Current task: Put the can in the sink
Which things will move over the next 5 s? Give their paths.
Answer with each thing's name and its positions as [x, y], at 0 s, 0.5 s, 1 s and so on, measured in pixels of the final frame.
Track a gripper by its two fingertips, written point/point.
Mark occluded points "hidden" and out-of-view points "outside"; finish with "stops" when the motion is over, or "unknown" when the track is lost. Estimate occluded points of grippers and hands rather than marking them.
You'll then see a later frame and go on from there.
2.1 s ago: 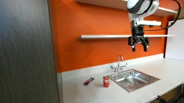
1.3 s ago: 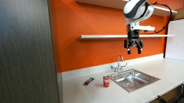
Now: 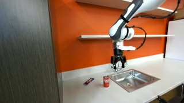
red soda can: [106, 81] [106, 81] [106, 81] [106, 81] [106, 81] [106, 81] [106, 81] [106, 81] [106, 81] [107, 80] [108, 77]
gripper: [123, 68]/[116, 69] [121, 72]/[114, 74] [118, 75]/[111, 77] [115, 77]/[109, 79] [113, 77]/[107, 79] [112, 78]/[106, 80] [110, 78]/[104, 80] [110, 77]/[103, 80] [108, 78]/[104, 80] [108, 78]/[104, 79] [108, 74]/[104, 75]

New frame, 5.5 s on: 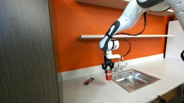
red soda can: [109, 75] [115, 74] [121, 74] [126, 75] [128, 76] [128, 78] [128, 80] [128, 83] stops
gripper: [111, 72]/[106, 73] [117, 72]/[113, 73] [123, 72]/[118, 73] [128, 73]/[123, 73] [131, 74]/[125, 74] [131, 76]/[126, 76] [131, 79]/[126, 79] [131, 82]/[126, 81] [131, 83]/[125, 83] stops

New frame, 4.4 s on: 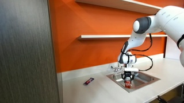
gripper: [130, 83]/[125, 83] [130, 83]/[125, 83] [130, 83]/[125, 83] [132, 82]/[124, 82] [132, 80]/[124, 80] [132, 78]/[124, 77] [132, 77]/[124, 77] [131, 77]/[123, 77] [134, 80]/[126, 80] [137, 81]/[128, 82] [138, 81]/[129, 82]

